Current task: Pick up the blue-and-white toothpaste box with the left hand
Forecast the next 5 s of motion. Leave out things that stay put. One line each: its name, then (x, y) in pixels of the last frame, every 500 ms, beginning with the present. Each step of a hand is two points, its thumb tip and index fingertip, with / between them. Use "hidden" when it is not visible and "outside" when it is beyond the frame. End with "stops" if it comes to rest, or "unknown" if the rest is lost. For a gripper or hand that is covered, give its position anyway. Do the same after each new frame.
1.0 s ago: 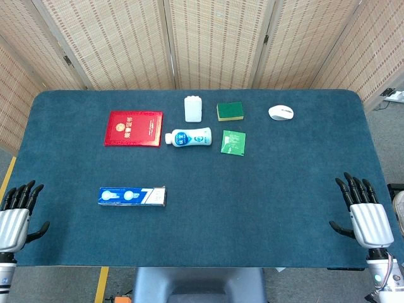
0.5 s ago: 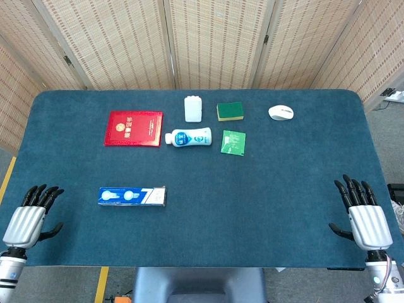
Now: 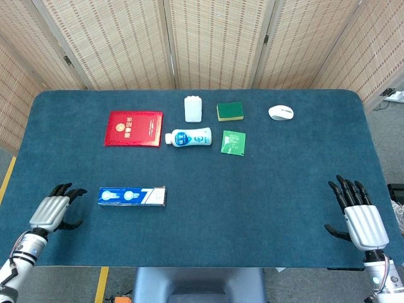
blue-and-white toothpaste box: (132, 196) (132, 196) (133, 196) (133, 196) (133, 197) (133, 195) (134, 189) (133, 179) (117, 160) (120, 160) (141, 183)
blue-and-white toothpaste tube: hidden hidden hidden hidden hidden hidden (150, 192) (156, 189) (159, 186) stops
left robot hand: (82, 222)/(86, 191) (92, 211)/(94, 182) (105, 213)/(107, 185) (109, 211)/(110, 184) (109, 208)/(110, 185) (108, 204)/(109, 181) (108, 196)/(111, 171) (107, 184)/(113, 156) (94, 166)/(100, 138) (91, 165)/(99, 137) (113, 188)/(117, 163)

